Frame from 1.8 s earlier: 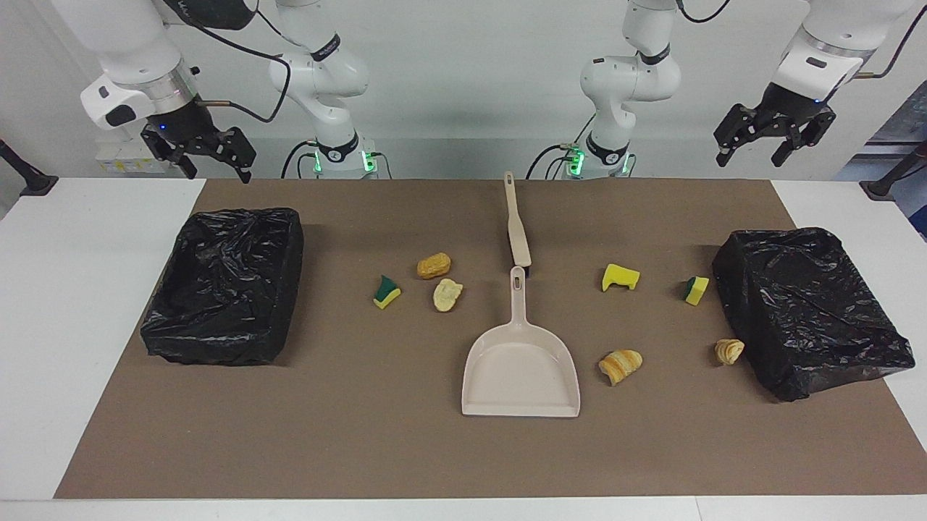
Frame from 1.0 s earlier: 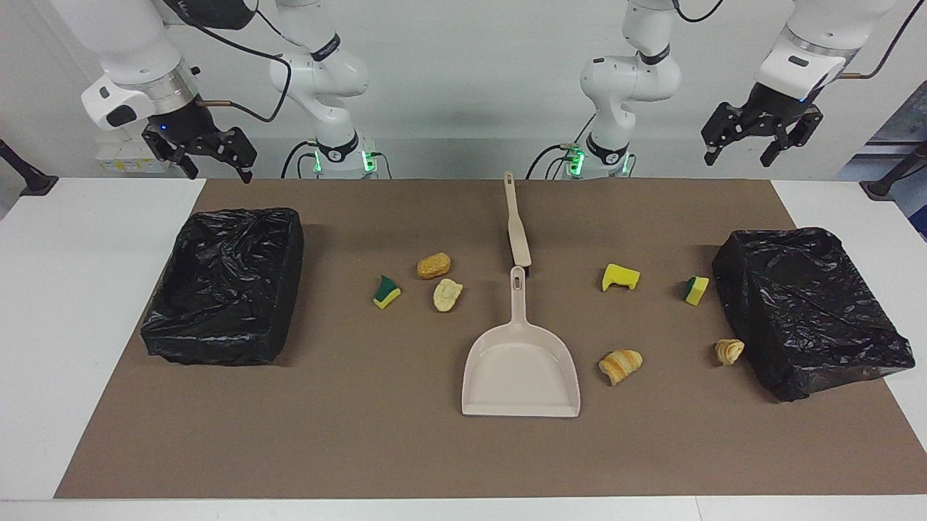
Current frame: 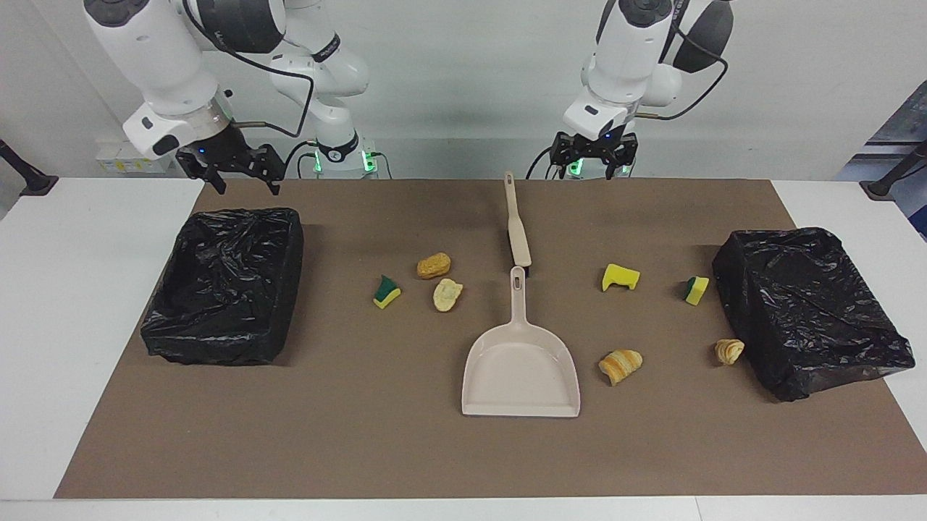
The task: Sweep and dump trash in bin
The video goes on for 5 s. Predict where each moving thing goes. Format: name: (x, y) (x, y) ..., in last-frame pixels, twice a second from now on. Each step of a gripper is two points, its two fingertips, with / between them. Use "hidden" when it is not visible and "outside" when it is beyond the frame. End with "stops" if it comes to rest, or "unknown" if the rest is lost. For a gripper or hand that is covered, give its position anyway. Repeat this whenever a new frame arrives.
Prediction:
beige hand brush: (517, 227) (517, 227) (517, 227) (516, 227) (524, 229) (615, 267) (713, 305) (753, 311) (758, 305) (692, 296) (653, 290)
yellow sponge piece with green backing: (695, 289) (695, 289) (695, 289) (695, 289) (695, 289) (695, 289) (695, 289) (695, 289) (695, 289) (660, 287) (636, 285)
small croissant end: (729, 350) (729, 350) (729, 350) (729, 350) (729, 350) (729, 350) (729, 350) (729, 350) (729, 350) (679, 342) (646, 337)
robot's left gripper: (562, 177)/(605, 177) (510, 191)/(548, 194) (497, 198)/(531, 201) (508, 202)/(520, 203) (532, 204)/(542, 204) (631, 243)/(642, 241) (716, 276)/(729, 275) (748, 268)/(762, 268) (724, 259)/(737, 260) (660, 252)/(672, 252) (648, 246)/(660, 246)
robot's right gripper: (226, 192)/(276, 193) (296, 230)/(343, 228) (378, 252)/(421, 255) (412, 249)/(454, 255) (405, 249)/(447, 254) (426, 256)/(468, 259) (479, 281)/(521, 282) (500, 299)/(539, 297) (502, 298)/(528, 297) (505, 302)/(518, 301) (484, 300)/(497, 295)

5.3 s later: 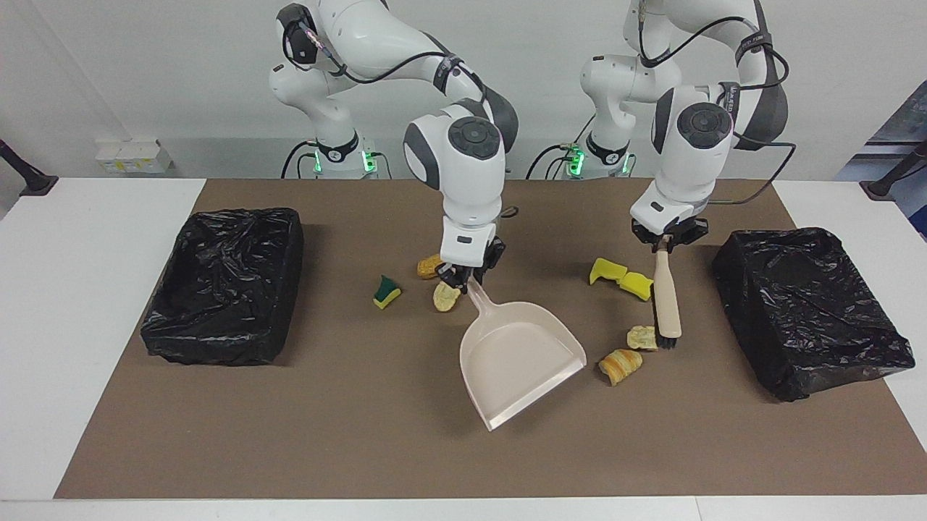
beige dustpan: (517, 355) (487, 309) (477, 298) stops
beige hand brush: (665, 291) (683, 363) (671, 363) (641, 342) (593, 309) (596, 300) (630, 293) (676, 281) (630, 281) (577, 284) (520, 269)
notched yellow sponge piece: (608, 271) (608, 271) (608, 271) (609, 271) (610, 272) (610, 272) (610, 272) (602, 269) (576, 257) (560, 251) (559, 249)
yellow sponge piece with green backing: (636, 285) (636, 285) (636, 285) (638, 286) (642, 287) (642, 287) (642, 287) (633, 283) (600, 275) (555, 273) (514, 259)
striped croissant piece: (620, 365) (620, 365) (620, 365) (599, 353) (560, 331) (546, 329) (546, 329) (546, 329) (546, 329) (542, 329) (526, 329)
small croissant end: (646, 337) (646, 337) (646, 337) (634, 323) (613, 297) (613, 297) (613, 297) (610, 296) (597, 297) (558, 303) (499, 296)
robot's left gripper: (657, 260)/(669, 261) (680, 316)/(693, 318) (684, 321)/(696, 327) (665, 297)/(676, 303) (607, 272)/(617, 277) (609, 257)/(620, 259) (670, 251)/(681, 249) (650, 243)/(661, 240) (589, 252)/(599, 250) (542, 252)/(552, 252) (505, 236)/(515, 237)
robot's right gripper: (449, 283)/(461, 275) (428, 274)/(435, 263) (418, 271)/(422, 259) (419, 275)/(422, 263) (420, 274)/(422, 263) (419, 276)/(421, 264) (418, 287)/(419, 276) stops

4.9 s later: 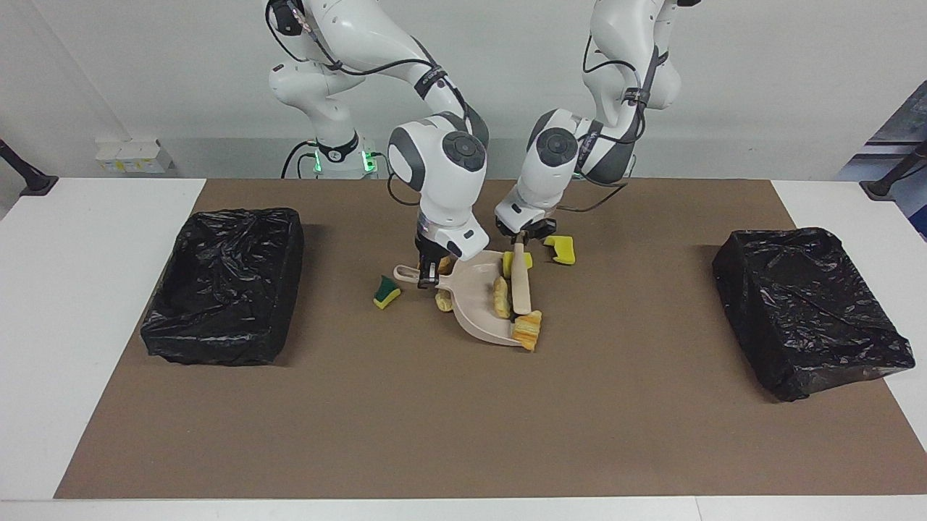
beige dustpan: (478, 295) (478, 295) (478, 295) (478, 295) (481, 291) (490, 288) (488, 288) (481, 288) (474, 287) (468, 288) (441, 287)
beige hand brush: (519, 274) (527, 254) (560, 237) (602, 217) (599, 222) (571, 251) (554, 268) (524, 274) (520, 257) (530, 241) (526, 220)
notched yellow sponge piece: (559, 249) (559, 249) (559, 249) (559, 249) (557, 251) (547, 261) (528, 269) (497, 276) (486, 273) (480, 271) (454, 271)
yellow sponge piece with green backing: (516, 262) (509, 248) (527, 274) (543, 285) (543, 285) (539, 285) (516, 287) (491, 301) (477, 297) (468, 295) (440, 295)
striped croissant piece: (527, 330) (523, 326) (523, 325) (523, 324) (527, 321) (536, 315) (532, 314) (518, 314) (500, 312) (488, 312) (463, 313)
small croissant end: (501, 297) (490, 294) (490, 294) (490, 293) (494, 291) (500, 287) (490, 287) (477, 289) (466, 285) (457, 284) (428, 282)
robot's left gripper: (508, 240)/(518, 241) (519, 218)/(529, 218) (563, 191)/(574, 189) (580, 181)/(589, 177) (557, 204)/(565, 200) (544, 229)/(552, 225) (530, 240)/(539, 238) (506, 247)/(515, 246) (499, 229)/(509, 228) (516, 209)/(525, 208) (515, 193)/(524, 192)
robot's right gripper: (422, 288)/(422, 277) (422, 288)/(422, 277) (422, 288)/(422, 277) (422, 288)/(422, 277) (429, 290)/(428, 278) (434, 287)/(433, 276) (432, 288)/(432, 277) (425, 287)/(425, 276) (416, 288)/(415, 277) (409, 286)/(409, 274) (380, 289)/(380, 277)

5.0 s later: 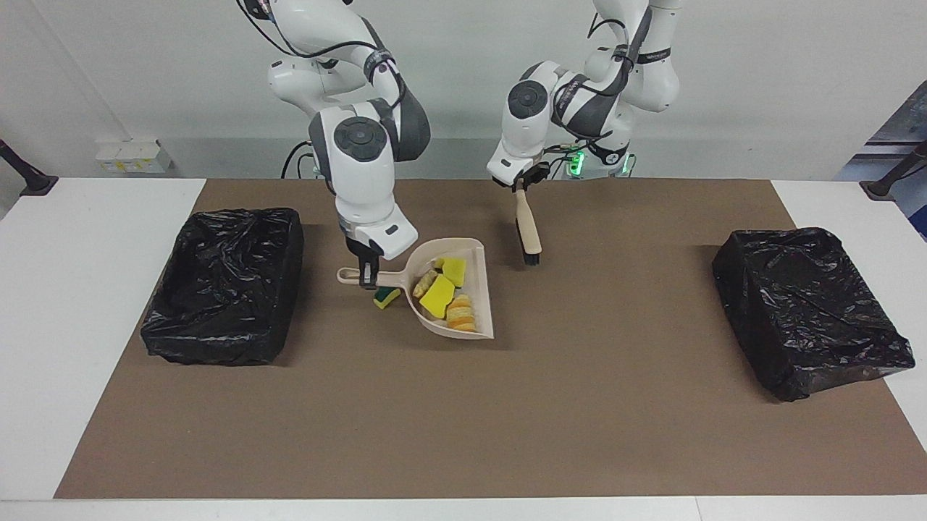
beige dustpan: (439, 287) (405, 281) (285, 260) (211, 249) (182, 233) (178, 220) (222, 239) (287, 277) (385, 320) (486, 337) (520, 353)
notched yellow sponge piece: (452, 271) (425, 264) (307, 243) (239, 235) (243, 245) (269, 259) (269, 259) hidden (269, 259) stops
yellow sponge piece with green backing: (437, 295) (403, 290) (277, 270) (204, 257) (210, 259) (240, 268) (240, 268) hidden (240, 268) stops
striped croissant piece: (461, 313) (427, 310) (303, 289) (226, 278) (221, 287) (239, 301) (239, 301) hidden (239, 301) stops
small croissant end: (426, 282) (393, 275) (269, 257) (198, 244) (214, 241) (258, 243) (258, 243) hidden (258, 243) stops
robot's left gripper: (514, 191)/(523, 190) (502, 182)/(512, 181) (501, 184)/(510, 184) (501, 185)/(510, 184) (502, 187)/(512, 187) (492, 193)/(519, 191) (561, 215)/(603, 218) (681, 190)/(733, 197) (713, 187)/(768, 193) (709, 178)/(764, 187) (717, 174)/(770, 182)
robot's right gripper: (375, 289)/(376, 277) (307, 272)/(311, 259) (196, 254)/(201, 241) (111, 230)/(118, 218) (112, 201)/(120, 189) (75, 168)/(86, 156) (147, 198)/(159, 188) (237, 224)/(251, 217) (347, 267)/(361, 263) (462, 274)/(476, 273) (509, 299)/(522, 298)

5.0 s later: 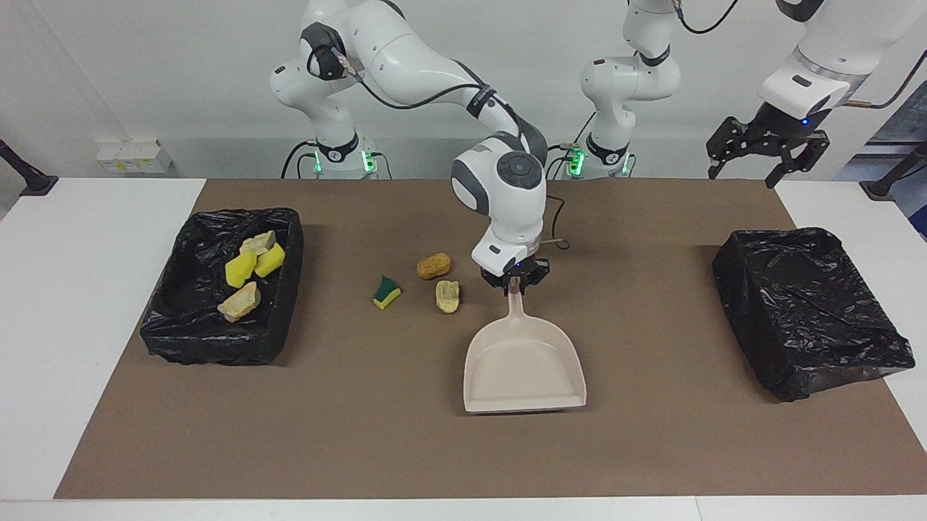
beige dustpan: (523, 355) (527, 359) (527, 359) (527, 359) (527, 359) (527, 359) (527, 359) (527, 359) (526, 359) (532, 353) (560, 323)
beige hand brush: hidden hidden (516, 217) (516, 217) (516, 217) (514, 216) (486, 213) (442, 216) (391, 230) (372, 243) (360, 262)
robot's left gripper: (717, 175)/(771, 182) (719, 175)/(773, 182) (716, 175)/(770, 182) (691, 181)/(745, 191) (617, 245)/(668, 255) (541, 300)/(586, 306) (514, 301)/(556, 306) (507, 302)/(547, 306) (507, 310)/(530, 312) (527, 308)/(541, 309) (579, 262)/(594, 267)
robot's right gripper: (509, 299)/(522, 299) (501, 279)/(535, 277) (489, 221)/(530, 218) (493, 192)/(529, 188) (494, 187)/(525, 185) (501, 189)/(514, 189) (493, 191)/(503, 192) (445, 174)/(455, 175) (387, 193)/(398, 194) (352, 215)/(363, 214) (350, 231)/(360, 230)

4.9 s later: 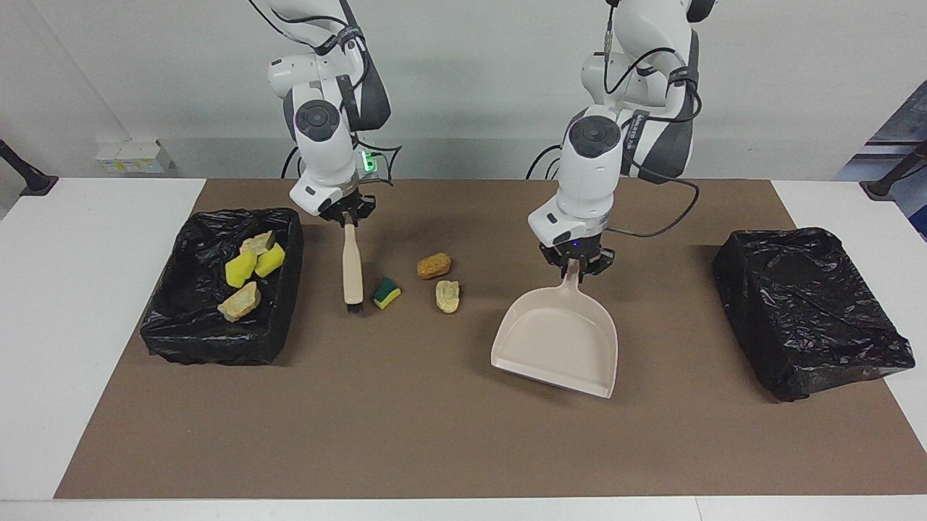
beige dustpan: (558, 331) (566, 290) (566, 274) (560, 275) (551, 277) (547, 278) (548, 280) (549, 285) (549, 285) (549, 285) (564, 276)
beige hand brush: (352, 262) (389, 264) (419, 266) (447, 267) (480, 262) (510, 250) (481, 260) (464, 286) (515, 273) (529, 265) (501, 240)
green and yellow sponge piece: (387, 292) (410, 289) (435, 287) (466, 288) (502, 288) (532, 281) (520, 289) (537, 293) (554, 290) (558, 289) (571, 282)
brown bread nugget: (433, 265) (433, 265) (441, 261) (463, 259) (501, 255) (540, 254) (545, 257) (546, 260) (546, 260) (546, 260) (561, 253)
pale bread slice: (448, 295) (448, 295) (454, 297) (475, 304) (493, 311) (495, 305) (495, 305) (499, 305) (529, 303) (526, 304) (537, 294)
robot's left gripper: (569, 273)/(583, 277) (605, 238)/(616, 246) (609, 238)/(616, 249) (600, 248)/(606, 259) (589, 255)/(594, 266) (589, 256)/(593, 267) (591, 259)/(595, 269) (594, 264)/(598, 275) (594, 264)/(598, 275) (595, 264)/(598, 275) (605, 262)/(608, 273)
robot's right gripper: (345, 227)/(356, 226) (385, 232)/(395, 231) (417, 240)/(427, 239) (445, 239)/(454, 238) (479, 237)/(488, 235) (513, 219)/(523, 217) (467, 224)/(477, 223) (454, 254)/(464, 253) (503, 237)/(513, 235) (512, 228)/(522, 226) (481, 200)/(492, 198)

